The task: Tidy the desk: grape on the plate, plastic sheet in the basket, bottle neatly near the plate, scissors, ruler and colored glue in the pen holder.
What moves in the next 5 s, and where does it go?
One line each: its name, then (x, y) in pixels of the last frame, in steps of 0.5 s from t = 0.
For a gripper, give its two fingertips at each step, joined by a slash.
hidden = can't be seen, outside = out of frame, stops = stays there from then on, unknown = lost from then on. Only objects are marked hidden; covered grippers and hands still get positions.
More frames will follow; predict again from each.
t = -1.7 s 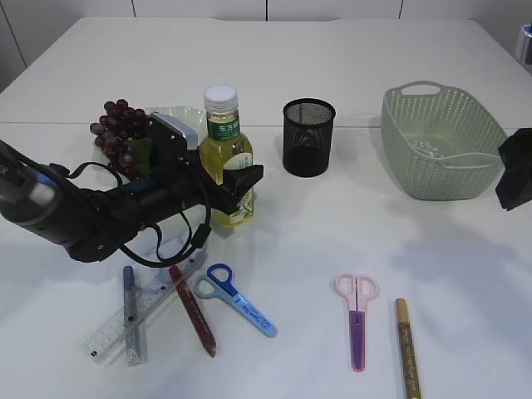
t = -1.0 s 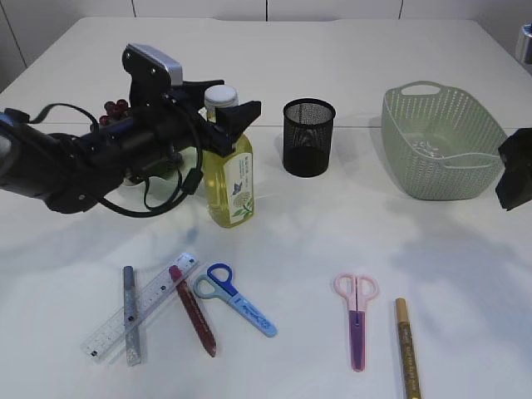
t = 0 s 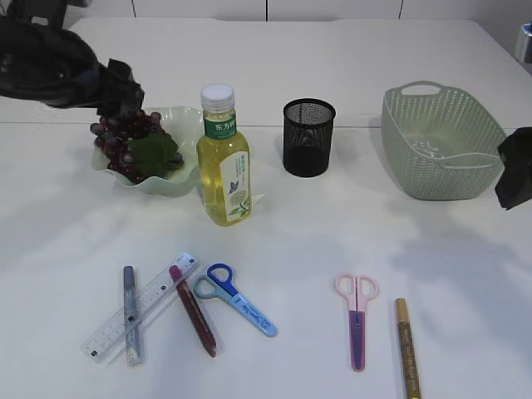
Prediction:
robot's left gripper: (90, 89)/(134, 98) (21, 165)/(70, 173) outside/(30, 217) outside/(30, 217) outside/(31, 217) outside/(33, 215) outside/(34, 213) outside/(35, 211) stops
robot's right gripper: (505, 202)/outside (509, 210)/outside (493, 218)/outside (426, 240)/(470, 241) (358, 293)/(397, 299) (334, 292)/(370, 302) (340, 301)/(375, 308) (344, 309)/(379, 316) (343, 313)/(376, 319) (350, 314)/(367, 317) (349, 312)/(366, 315)

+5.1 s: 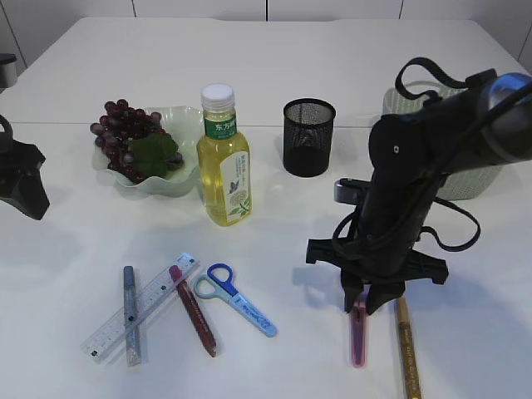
pink scissors: (359, 312) (349, 214) (339, 117) (329, 91) (319, 113) (309, 135) hidden hidden hidden hidden hidden
robot's left gripper: outside/(37, 208) outside/(36, 208) outside/(33, 212) outside/(33, 212) outside/(33, 212) outside/(33, 212) outside/(32, 213) outside/(29, 218) outside/(33, 218) stops
robot's right gripper: (348, 309)/(365, 312) (326, 250)/(341, 252) (336, 119)/(348, 124) (312, 55)/(322, 58) (310, 65)/(319, 64) (304, 77)/(324, 74) (311, 62)/(333, 63) (304, 91)/(329, 88) (256, 201)/(281, 187) (220, 272)/(243, 253) (223, 292)/(245, 273)

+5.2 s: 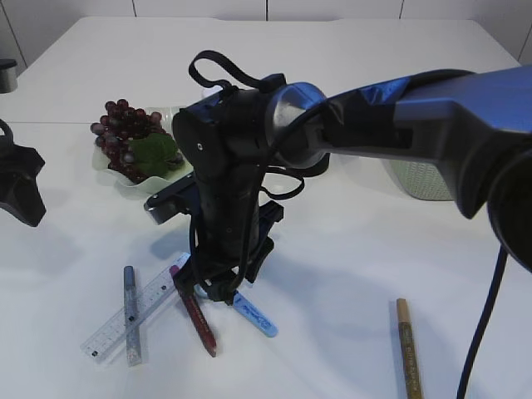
blue scissors: (234, 299) (234, 299) (234, 299) (234, 299) (239, 290) (245, 279) (292, 218) (346, 133) (334, 80) (317, 63) (310, 76)
robot's right gripper: (224, 298)/(245, 279) (220, 298)/(241, 279) (221, 303)/(242, 283) (223, 306)/(242, 289) (226, 303)/(238, 292) (231, 287)/(244, 276) (293, 248)/(306, 237) (345, 127)/(357, 127) (315, 71)/(324, 73) (305, 48)/(314, 48) (304, 73)/(314, 70)

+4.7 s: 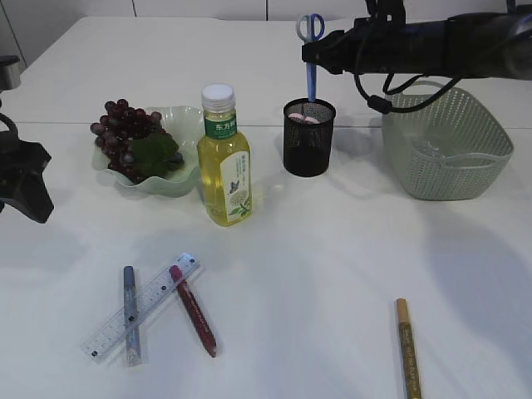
blue scissors: (311, 57) (310, 88) (310, 119) (309, 136) (309, 136) (309, 136) hidden hidden hidden (309, 136) (309, 136)
robot's left gripper: (0, 212)/(41, 212) (1, 211)/(41, 212) (1, 211)/(41, 212) (1, 212)/(41, 212) (1, 213)/(40, 213) outside/(39, 216) outside/(39, 216) (10, 212)/(48, 214) (107, 225)/(138, 246) (130, 252)/(164, 276) (138, 273)/(170, 298)
robot's right gripper: (306, 54)/(315, 52) (300, 75)/(316, 70) (309, 58)/(331, 58) (336, 24)/(366, 24) (343, 63)/(379, 59) (335, 106)/(370, 100) (281, 194)/(305, 169) (276, 215)/(300, 190) (326, 182)/(353, 165) (353, 159)/(382, 147) (351, 160)/(380, 148)

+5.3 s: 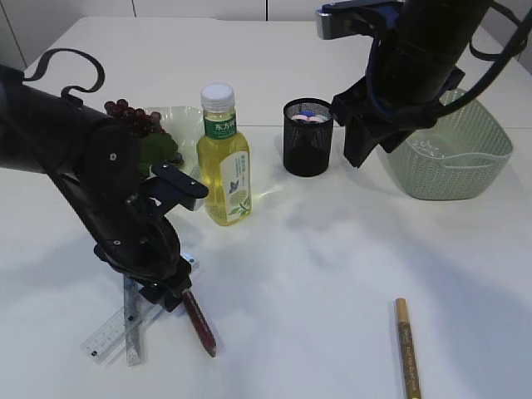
robot's left gripper: (141, 276)/(172, 301) (145, 275)/(176, 301) (145, 272)/(174, 297) (148, 276)/(176, 303) (155, 275)/(183, 302) (153, 277)/(180, 304) (148, 283)/(174, 311) (150, 278)/(175, 306) stops

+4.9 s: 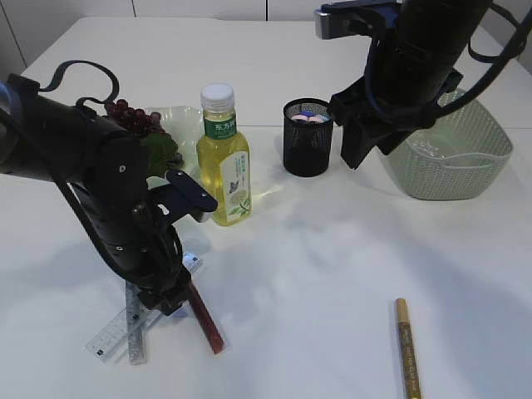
clear plastic ruler: (144, 306) (145, 306) (146, 305) (147, 307) (144, 303) (138, 273) (132, 224) (143, 173) (194, 117) (228, 70) (250, 60)
red glitter glue pen: (199, 309) (199, 309) (199, 309) (199, 309) (194, 311) (191, 312) stops
robot's left gripper: (148, 276)/(172, 305) (152, 276)/(176, 304) (154, 287)/(178, 312) (156, 296)/(169, 310) (153, 294)/(166, 308) (149, 282)/(162, 296) (141, 230)/(156, 245) (149, 149)/(167, 161) (208, 93)/(229, 103) (228, 46)/(251, 50) (255, 27)/(280, 30)
robot's right gripper: (348, 161)/(378, 150) (348, 161)/(378, 150) (348, 161)/(378, 150) (348, 161)/(377, 150) (348, 161)/(377, 150) (348, 161)/(377, 150) (341, 155)/(370, 145) (335, 129)/(366, 122) (335, 76)/(368, 72) outside outside

